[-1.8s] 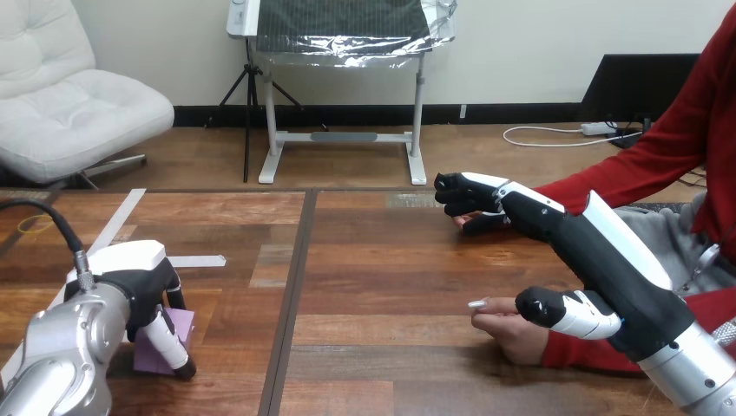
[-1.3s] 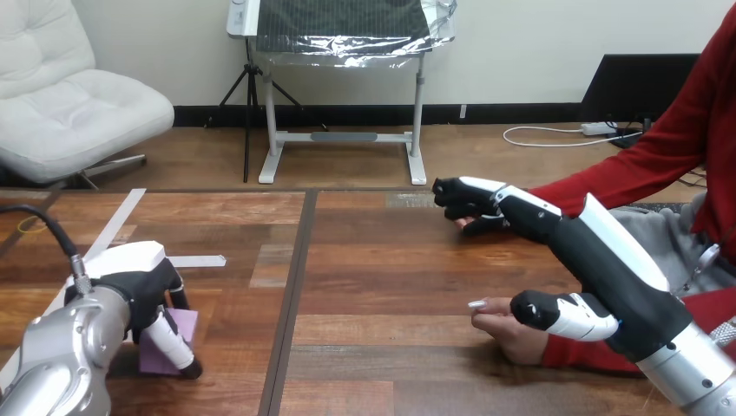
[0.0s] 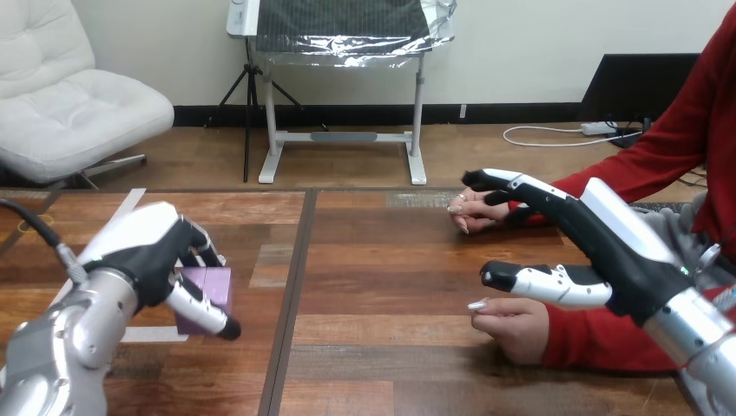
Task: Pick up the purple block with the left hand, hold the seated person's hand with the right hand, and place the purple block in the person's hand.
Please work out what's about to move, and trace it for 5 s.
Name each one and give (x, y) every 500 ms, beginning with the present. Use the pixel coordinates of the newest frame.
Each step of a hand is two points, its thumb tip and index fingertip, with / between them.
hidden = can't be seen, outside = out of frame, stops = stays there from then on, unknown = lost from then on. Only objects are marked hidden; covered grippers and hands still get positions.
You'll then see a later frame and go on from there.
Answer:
purple block: (204, 300) (215, 283) (226, 265) (228, 256) (229, 248) stops
left robot hand: (235, 331)/(219, 267) (248, 313)/(229, 250) (261, 295)/(239, 233) (265, 285)/(241, 223) (268, 276)/(241, 214) (267, 271)/(241, 208) stops
right robot hand: (484, 274)/(465, 178) (500, 288)/(485, 186) (517, 303)/(506, 194) (531, 333)/(520, 229) (545, 368)/(532, 271) (557, 368)/(545, 277) (568, 369)/(548, 283) (576, 370)/(554, 289) (580, 364)/(562, 288) (583, 358)/(570, 287) (584, 355)/(573, 283)
person's left hand: (469, 306)/(473, 321) (469, 307)/(473, 321) (469, 308)/(473, 322) (469, 308)/(473, 322) (469, 308)/(473, 322) (468, 306)/(471, 321) (469, 307)/(472, 322) (469, 309)/(472, 323) (465, 311)/(470, 326) (462, 314)/(468, 329) (459, 317)/(465, 332)

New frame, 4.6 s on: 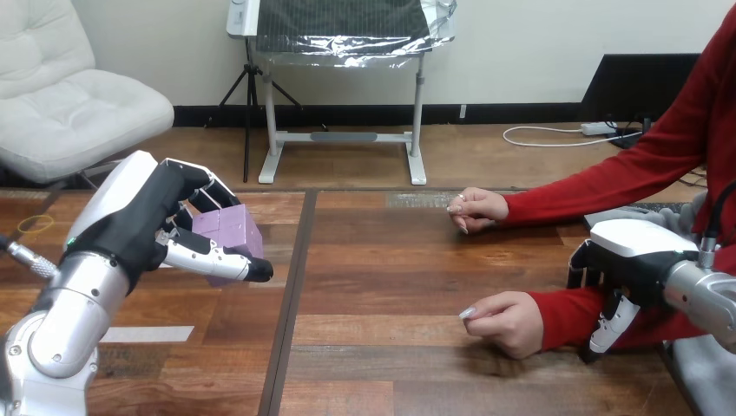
purple block: (228, 245) (226, 244) (225, 244) (226, 241) (236, 221) (246, 217) (262, 226) (287, 231) (321, 228) (344, 226) (360, 225)
left robot hand: (268, 271)/(240, 209) (267, 270)/(239, 208) (266, 269)/(238, 207) (267, 267)/(239, 205) (279, 249)/(247, 188) (290, 241)/(254, 185) (305, 245)/(267, 193) (328, 245)/(290, 197) (360, 241)/(323, 196) (381, 238)/(345, 194) (397, 237)/(360, 194)
right robot hand: (584, 356)/(572, 287) (583, 354)/(573, 282) (583, 353)/(574, 278) (581, 350)/(572, 277) (571, 345)/(567, 274) (561, 337)/(561, 268) (547, 324)/(549, 252) (530, 309)/(532, 233) (513, 298)/(516, 220) (501, 296)/(505, 220) (495, 296)/(498, 221)
person's left hand: (461, 315)/(468, 330) (458, 317)/(464, 332) (454, 315)/(460, 331) (451, 305)/(458, 320) (446, 305)/(454, 319) (437, 301)/(445, 317) (420, 273)/(425, 296) (400, 234)/(396, 272) (384, 202)/(362, 271) (376, 194)/(344, 272) (370, 192)/(340, 268)

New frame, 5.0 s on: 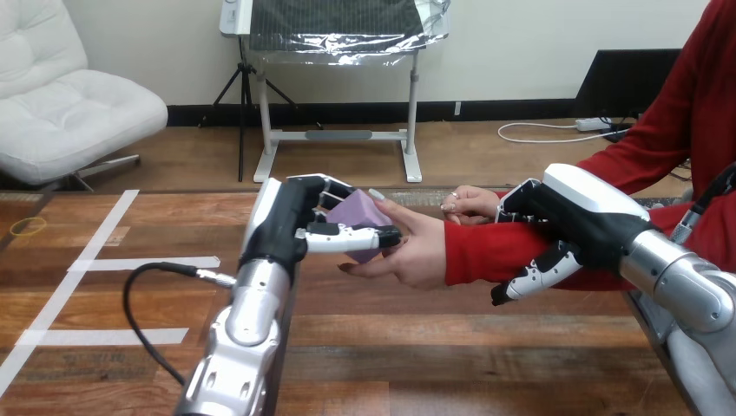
purple block: (360, 225) (370, 224) (375, 222) (378, 223) (385, 223) (389, 223) (389, 219) (389, 222) (387, 234) (397, 245) (424, 267)
left robot hand: (397, 237)/(360, 194) (409, 232)/(373, 192) (413, 229)/(376, 191) (416, 231)/(378, 192) (420, 233)/(384, 192) (422, 230)/(386, 189) (414, 212)/(384, 182) (390, 190)/(384, 177) (361, 183)/(377, 184) (341, 197)/(365, 202) (326, 215)/(355, 217)
right robot hand: (495, 296)/(498, 221) (491, 296)/(495, 222) (493, 296)/(497, 222) (496, 298)/(498, 223) (496, 299)/(502, 222) (489, 301)/(501, 222) (476, 294)/(492, 224) (472, 278)/(480, 226) (473, 272)/(473, 226) (474, 264)/(472, 215) (478, 243)/(469, 186)
person's left hand: (370, 192)/(340, 268) (375, 188)/(354, 255) (379, 185)/(358, 251) (383, 186)/(361, 252) (387, 187)/(367, 254) (388, 187)/(371, 254) (388, 187)/(371, 251) (391, 192)/(370, 254) (389, 202)/(369, 265) (398, 212)/(379, 275) (424, 234)/(406, 298)

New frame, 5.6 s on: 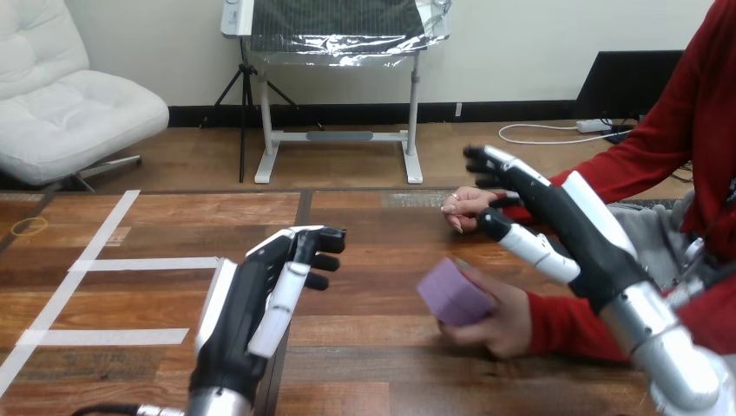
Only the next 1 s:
left robot hand: (308, 237)/(343, 236) (282, 235)/(321, 217) (256, 234)/(299, 199)
right robot hand: (482, 218)/(466, 152) (489, 246)/(462, 163) (495, 274)/(458, 175)
person's left hand: (455, 261)/(439, 324) (465, 259)/(443, 318) (474, 258)/(447, 312)

